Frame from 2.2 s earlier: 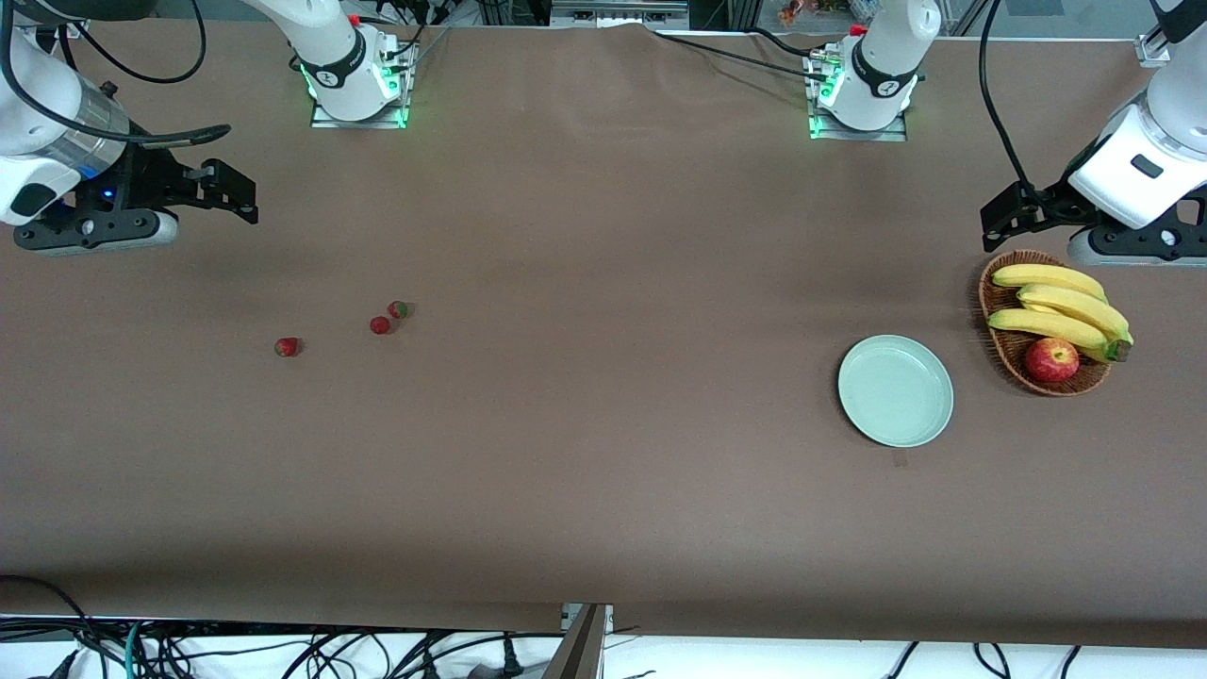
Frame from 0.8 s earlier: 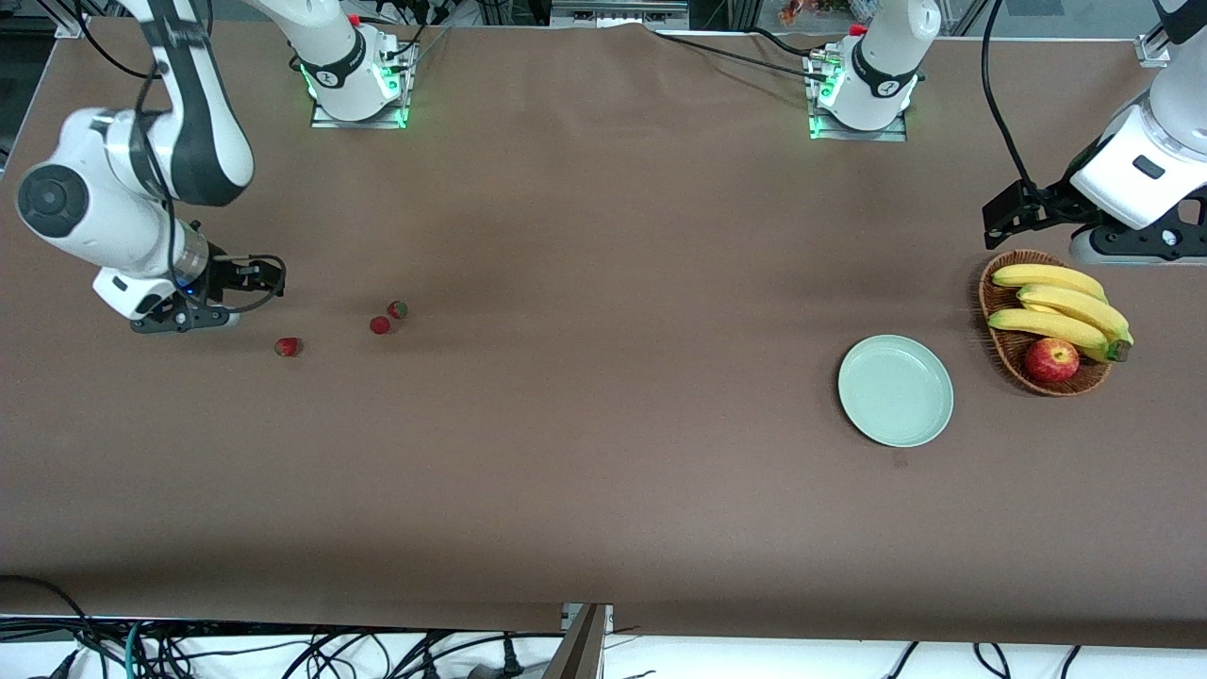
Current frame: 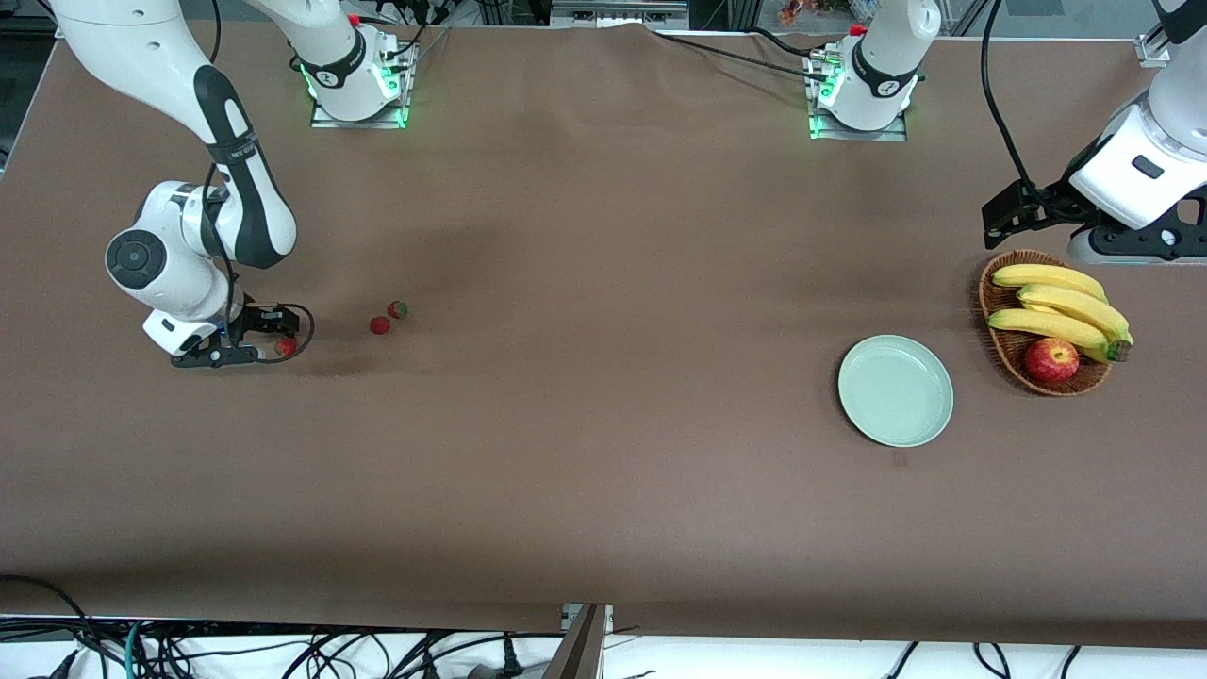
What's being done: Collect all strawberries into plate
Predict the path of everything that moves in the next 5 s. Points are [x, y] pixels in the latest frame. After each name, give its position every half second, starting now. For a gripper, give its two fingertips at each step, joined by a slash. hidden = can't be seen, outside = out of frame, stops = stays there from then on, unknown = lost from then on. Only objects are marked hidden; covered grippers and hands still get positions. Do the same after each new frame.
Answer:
red strawberry: [287, 347] [287, 347] hidden hidden hidden hidden hidden hidden hidden [759, 280] [762, 258]
robot's left gripper: [989, 241]/[1068, 243] [989, 241]/[1068, 243] [988, 241]/[1067, 243] [986, 241]/[1066, 242] [986, 241]/[1066, 242] [986, 241]/[1065, 242] [986, 241]/[1065, 242] [986, 241]/[1065, 242] [986, 241]/[1065, 242] [985, 241]/[1064, 242] [920, 266]/[989, 272]
robot's right gripper: [240, 337]/[288, 334] [259, 344]/[301, 342] [260, 355]/[296, 353] [271, 355]/[300, 354] [281, 349]/[299, 348] [355, 356]/[374, 355] [503, 312]/[521, 317] [654, 298]/[668, 307] [679, 289]/[707, 308] [580, 305]/[616, 325] [413, 319]/[455, 327]

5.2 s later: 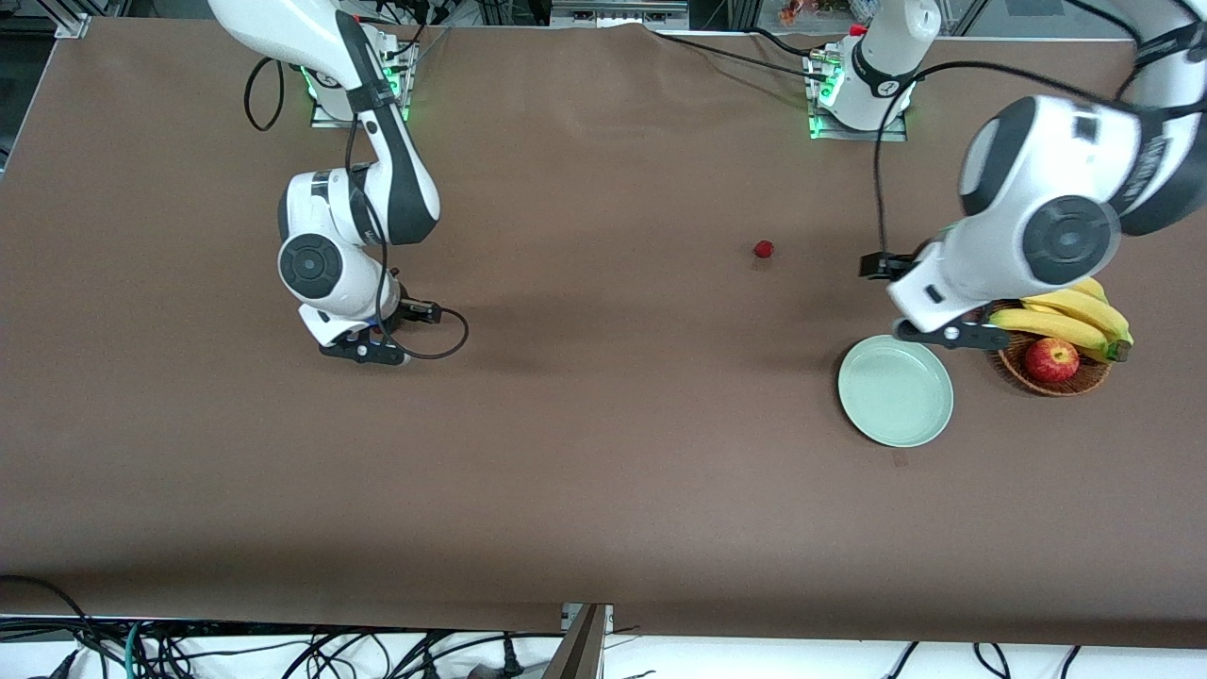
red strawberry: [764, 249] hidden hidden hidden hidden hidden hidden hidden hidden hidden [884, 389]
robot's left gripper: [876, 271]/[940, 277] [788, 256]/[840, 267] [763, 250]/[809, 263] [739, 247]/[779, 256] [752, 250]/[770, 254] [792, 293]/[812, 299] [885, 379]/[904, 389] [880, 385]/[909, 402] [887, 376]/[936, 404] [790, 354]/[840, 375] [726, 355]/[772, 376]
robot's right gripper: [387, 313]/[428, 319] [354, 325]/[393, 329] [352, 329]/[384, 334] [365, 328]/[387, 331] [374, 330]/[391, 332] [463, 332]/[481, 336] [628, 317]/[643, 325] [705, 291]/[724, 308] [627, 305]/[660, 328] [476, 317]/[519, 330] [382, 315]/[423, 321]

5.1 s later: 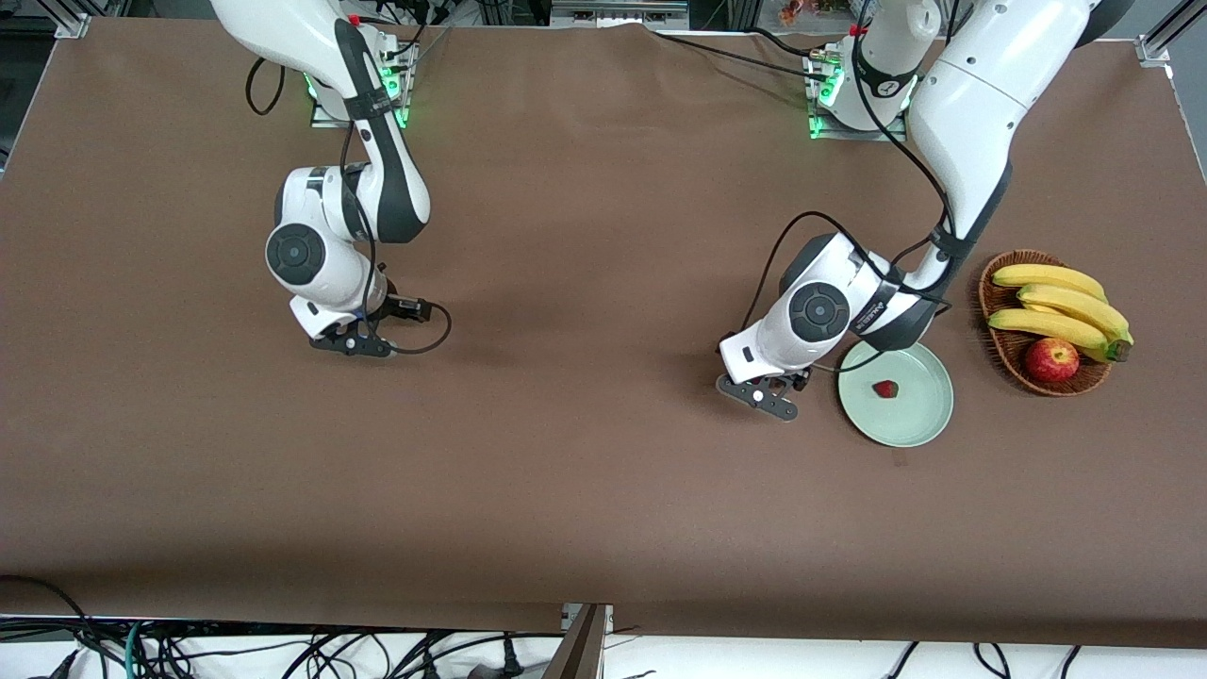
red strawberry with green top: hidden hidden hidden hidden [696, 339] [689, 379] [685, 400] hidden hidden hidden hidden
robot's left gripper: [730, 358]/[776, 379] [744, 365]/[780, 383] [770, 381]/[786, 390] [857, 392]/[874, 403] [884, 393]/[899, 405] [863, 384]/[902, 416] [742, 368]/[787, 399] [667, 383]/[713, 407] [669, 390]/[702, 406] [701, 397]/[717, 405] [839, 393]/[855, 404]
robot's right gripper: [379, 313]/[419, 319] [377, 305]/[408, 309] [394, 313]/[411, 315] [517, 314]/[534, 320] [668, 327]/[682, 337] [651, 320]/[683, 351] [495, 320]/[543, 342] [378, 308]/[433, 321] [343, 277]/[402, 285] [234, 214]/[299, 219] [185, 200]/[258, 204]

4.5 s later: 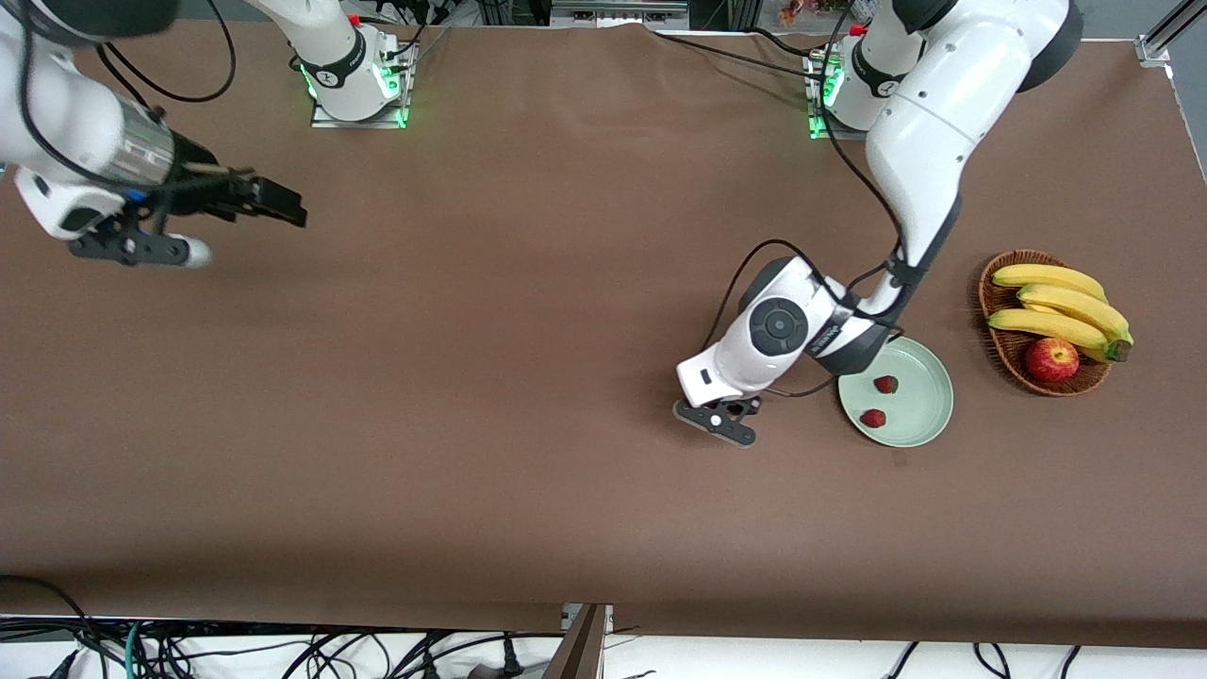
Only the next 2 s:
robot's left gripper: [698, 398]/[714, 405] [835, 393]/[851, 403] [904, 404]/[920, 417] [893, 392]/[937, 430] [930, 354]/[997, 380]
robot's right gripper: [238, 217]/[302, 222] [186, 200]/[258, 203] [178, 201]/[251, 205] [141, 202]/[218, 208] [140, 221]/[215, 228]

